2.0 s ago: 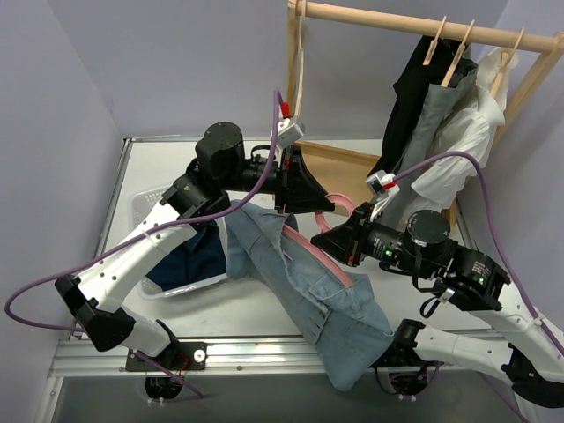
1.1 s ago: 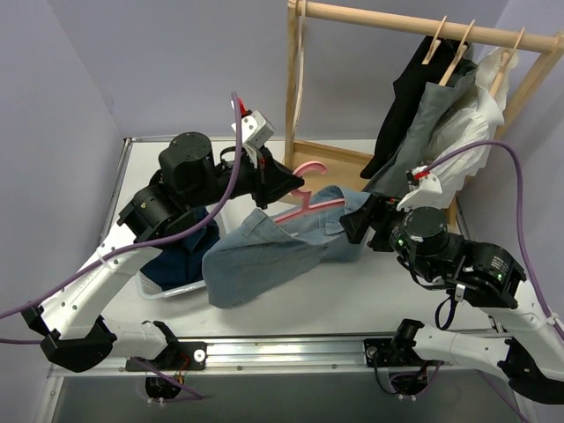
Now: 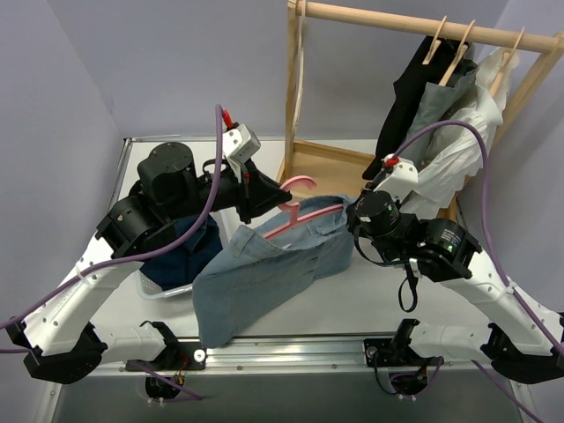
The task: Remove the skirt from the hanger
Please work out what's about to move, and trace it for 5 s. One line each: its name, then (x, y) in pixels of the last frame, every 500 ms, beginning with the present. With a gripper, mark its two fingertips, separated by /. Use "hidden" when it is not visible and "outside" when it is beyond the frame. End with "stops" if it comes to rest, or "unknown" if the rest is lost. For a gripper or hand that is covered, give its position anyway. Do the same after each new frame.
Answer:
light blue denim skirt: (266, 264) (271, 275) (278, 263) (282, 266) (287, 269) (288, 273) (281, 286) (273, 300) stops
pink plastic hanger: (289, 225) (283, 238) (283, 243) (286, 241) (288, 239) (294, 235) (310, 227) (326, 219) (317, 210) (300, 201) (297, 201)
robot's left gripper: (290, 192)/(292, 194) (270, 214)/(271, 217) (264, 231)/(265, 235) (266, 239)/(266, 243) (268, 249)/(268, 252) (263, 248)/(263, 252) (247, 241)/(248, 244) (268, 193)/(269, 195) (247, 178)/(249, 180) (254, 181)/(256, 183) (265, 184)/(267, 186)
robot's right gripper: (349, 207)/(349, 207) (347, 206)/(348, 206) (350, 199)/(350, 199) (339, 180)/(339, 180) (328, 163)/(329, 163) (354, 171)/(354, 171) (364, 188)/(364, 188) (353, 206)/(373, 212) (384, 211)/(416, 225) (344, 187)/(368, 197) (298, 160)/(317, 170)

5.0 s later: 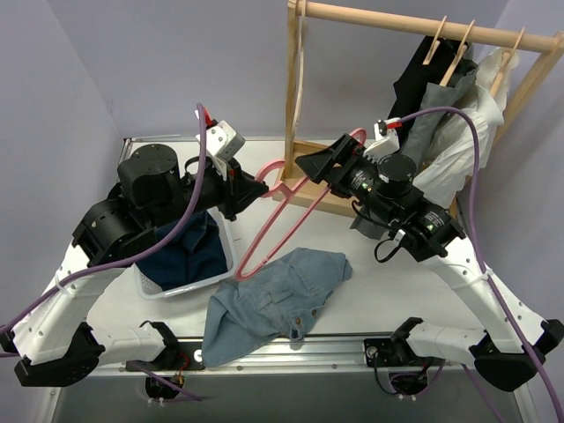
pink plastic hanger: (297, 201) (308, 190) (320, 181) (324, 170) (323, 158) (334, 124) (346, 90) (342, 91) (341, 84) (338, 72) (350, 65)
robot's left gripper: (267, 184)/(268, 186) (276, 178)/(279, 180) (234, 181)/(259, 213) (243, 203)/(264, 235) (254, 216)/(270, 241) (269, 203)/(270, 204) (301, 152)/(302, 153) (286, 169)/(288, 170) (309, 143)/(310, 144) (310, 135)/(312, 136) (334, 131)/(335, 132)
robot's right gripper: (297, 158)/(316, 168) (301, 159)/(303, 160) (307, 157)/(308, 159) (315, 146)/(315, 147) (315, 128)/(315, 129) (315, 110)/(319, 129) (362, 150)/(373, 164) (387, 178)/(400, 192) (401, 189)/(412, 203) (403, 194)/(414, 210) (413, 202)/(422, 217)

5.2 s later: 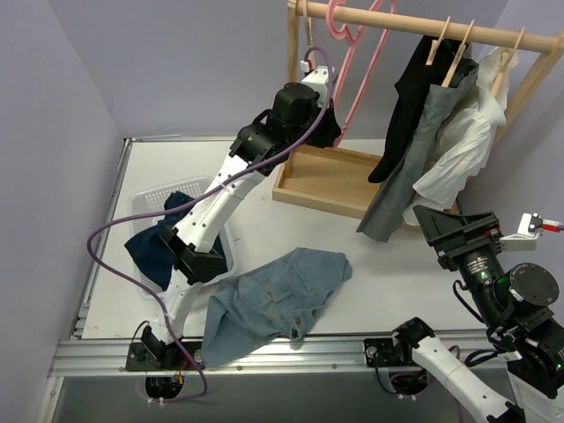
light blue denim skirt: (271, 303) (271, 303) (271, 303) (271, 303) (271, 303) (271, 303) (271, 303) (271, 303) (257, 284) (224, 238) (190, 192)
pink plastic hanger: (357, 63) (366, 63) (376, 62) (377, 62) (362, 68) (359, 72) (355, 74) (351, 76) stops
beige plastic hanger: (312, 63) (316, 63) (321, 62) (322, 63) (322, 66) (328, 70) (326, 72) (322, 75) (320, 75) (322, 74) (324, 72)
robot's left gripper: (338, 130)/(339, 130) (352, 129)/(353, 129) (358, 129)/(359, 130) (357, 130)/(360, 131) (348, 141)/(362, 147) (338, 151)/(359, 161) (308, 191)/(331, 203) (273, 266)/(297, 283) (288, 283)/(289, 283) (207, 162)/(208, 162) (168, 111)/(169, 111)
robot's right gripper: (413, 202)/(423, 218) (416, 204)/(425, 220) (421, 205)/(430, 221) (421, 205)/(430, 221) (418, 206)/(428, 222) (421, 211)/(430, 227) (422, 218)/(432, 233) (391, 215)/(409, 231) (395, 217)/(412, 233) (393, 214)/(410, 229) (383, 209)/(402, 224)

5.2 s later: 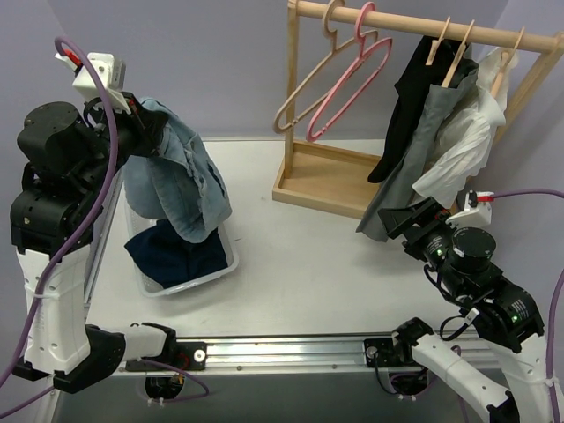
light blue denim skirt: (176, 174) (182, 212) (189, 233) (190, 237) stops
robot's left gripper: (164, 113)/(165, 113) (162, 162)/(163, 162) (176, 231)/(177, 230) (185, 233)/(193, 225) (180, 221)/(194, 206) (174, 201)/(196, 188) (197, 183)/(222, 178) (213, 176)/(233, 174) (212, 168)/(233, 166) (214, 166)/(234, 165) (231, 167)/(250, 169)
robot's right gripper: (378, 208)/(398, 222) (378, 209)/(397, 223) (376, 209)/(396, 222) (382, 128)/(407, 142) (402, 91)/(434, 109) (400, 98)/(427, 114) (390, 109)/(414, 124) (376, 102)/(397, 116) (382, 98)/(404, 113) (383, 109)/(398, 117) (398, 114)/(402, 116)

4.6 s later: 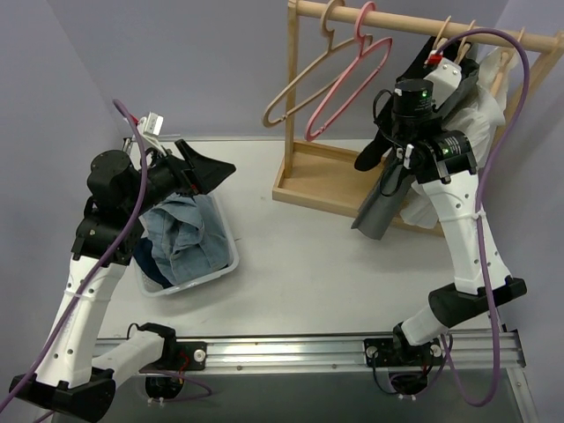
black skirt: (409, 102) (417, 107) (420, 112) (414, 113) (406, 113) (398, 113) (392, 113) (385, 105) (391, 106) (391, 104) (393, 94)
beige plastic hanger: (428, 68) (434, 67) (437, 66) (424, 65) (405, 65) (397, 66) (395, 66) (391, 64) (393, 64) (394, 64) (399, 55)
robot's left gripper: (215, 166)/(234, 165) (235, 166)/(253, 170) (264, 181)/(282, 188) (265, 182)/(284, 189) (268, 182)/(286, 191) (270, 182)/(289, 191) (274, 183)/(291, 193) (276, 185)/(293, 195) (277, 185)/(294, 194) (278, 186)/(295, 196) (282, 189)/(297, 199)
robot's right gripper: (389, 111)/(400, 116) (399, 114)/(403, 116) (423, 98)/(428, 100) (424, 86)/(428, 87) (421, 71)/(424, 72) (425, 70)/(425, 70) (414, 87)/(414, 87) (384, 78)/(411, 85) (384, 86)/(393, 88) (388, 88)/(391, 88) (393, 81)/(396, 81)

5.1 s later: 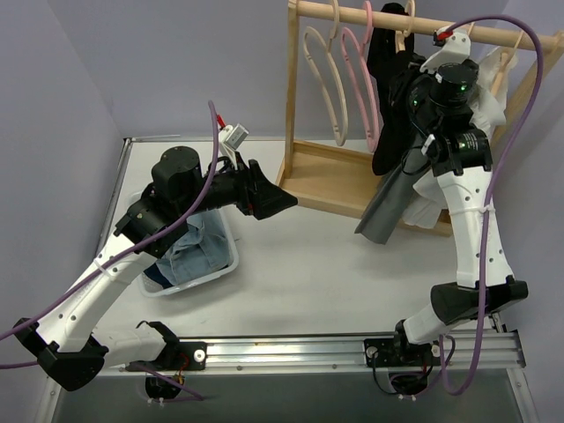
pink plastic hanger: (360, 79) (355, 79) (354, 78) (351, 78) (350, 74) (351, 73) (351, 74) stops
black skirt: (394, 91) (390, 113) (378, 172) (365, 233) (355, 250) (350, 252) (348, 253) (348, 256) (340, 257) (336, 258) (334, 259)
beige plastic hanger: (400, 51) (398, 70) (383, 135) (359, 196) (344, 209) (338, 209) (336, 210) (336, 210) (334, 211) (333, 213) (333, 216)
robot's left gripper: (282, 189)/(298, 199) (285, 182)/(300, 194) (307, 189)/(323, 208) (317, 197)/(335, 219) (315, 201)/(335, 223) (324, 186)/(346, 203) (344, 185)/(365, 200) (361, 189)/(363, 191) (356, 198)/(359, 200) stops
robot's right gripper: (393, 79)/(396, 79) (394, 97)/(396, 97) (375, 171)/(378, 172) (356, 235)/(358, 235) (347, 237)/(348, 237) (344, 242)/(345, 242) (344, 241)/(344, 241) (345, 241)/(347, 242) (352, 228)/(366, 230) (351, 226)/(357, 227) (348, 228)/(349, 228)

